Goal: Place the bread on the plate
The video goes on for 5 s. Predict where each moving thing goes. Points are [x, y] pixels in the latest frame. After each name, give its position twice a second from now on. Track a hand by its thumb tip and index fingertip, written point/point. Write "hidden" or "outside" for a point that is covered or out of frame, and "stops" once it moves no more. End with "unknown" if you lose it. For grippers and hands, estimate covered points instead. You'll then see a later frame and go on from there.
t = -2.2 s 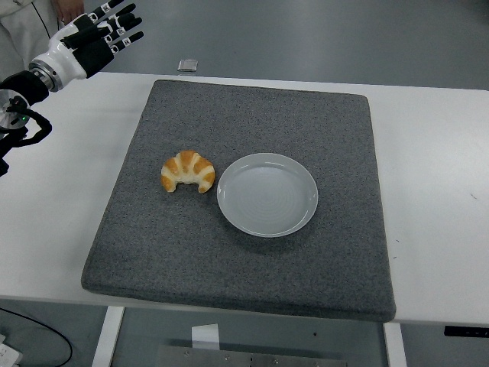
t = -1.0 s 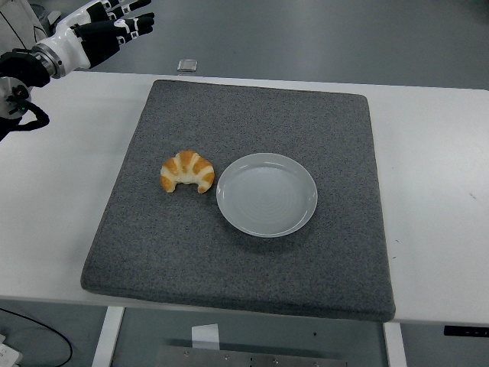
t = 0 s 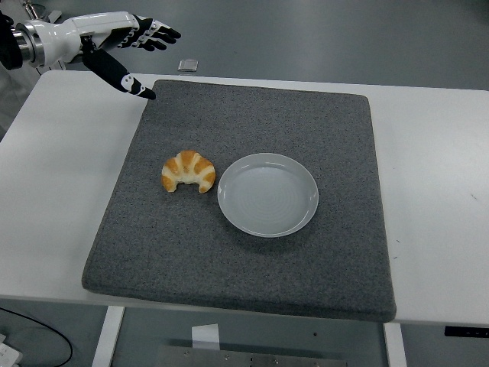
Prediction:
croissant bread: [188, 170] [188, 170] [188, 170] [188, 170] [188, 170] [188, 170] [188, 170] [186, 165] [183, 134] [182, 79] [202, 62]
black and white robot hand: [155, 96]/[180, 36] [161, 136]/[195, 79] [171, 172]/[207, 121] [179, 185]/[213, 137] [190, 188]/[221, 141] [190, 189]/[219, 150] [189, 189]/[215, 158] [189, 179]/[210, 159] [186, 149]/[208, 128] [187, 96]/[211, 73] [206, 80]/[232, 56]

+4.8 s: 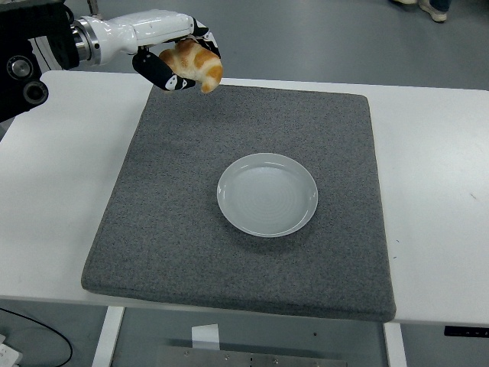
croissant bread: [191, 65] [214, 59] [262, 83] [270, 127] [268, 172] [266, 183] [265, 190] stops
black and white robot hand: [196, 83]/[220, 58] [217, 77]/[245, 53] [263, 101]/[294, 79] [270, 143]/[298, 124] [268, 185]/[294, 168] [266, 194]/[292, 179] [265, 203]/[293, 184] [263, 208]/[300, 178] [263, 205]/[305, 159] [258, 151]/[285, 93] [209, 86]/[223, 24]

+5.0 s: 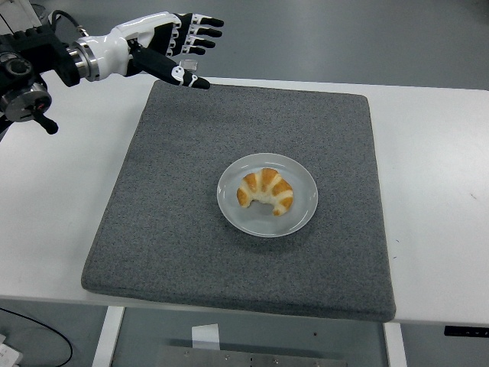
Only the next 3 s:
black and white robot hand: [209, 86]/[223, 24] [148, 26]/[143, 0] [108, 9]/[99, 0] [117, 28]/[112, 8] [148, 37]/[143, 21] [150, 33]/[144, 16] [151, 31]/[145, 14]

